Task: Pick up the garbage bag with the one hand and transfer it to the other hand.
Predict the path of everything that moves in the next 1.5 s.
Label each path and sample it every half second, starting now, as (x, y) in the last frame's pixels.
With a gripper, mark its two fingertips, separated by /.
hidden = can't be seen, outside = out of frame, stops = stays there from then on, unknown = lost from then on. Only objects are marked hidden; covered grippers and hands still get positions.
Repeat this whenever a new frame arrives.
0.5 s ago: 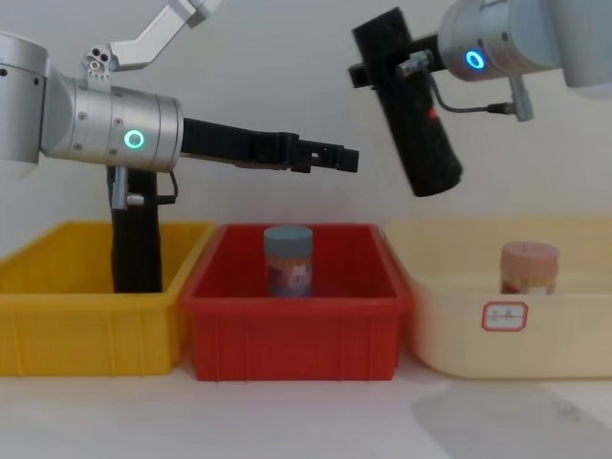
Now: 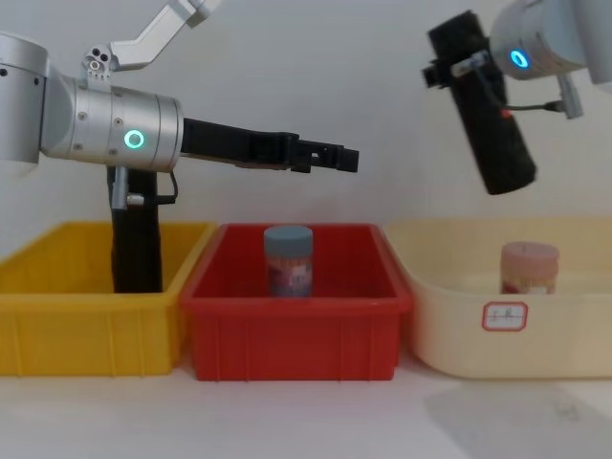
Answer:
black garbage bag roll: (483, 103) (556, 120) (564, 177) (573, 234)
robot's right gripper: (429, 69)/(467, 54) (505, 84)/(545, 72) (533, 89)/(574, 81) (529, 76)/(590, 64)

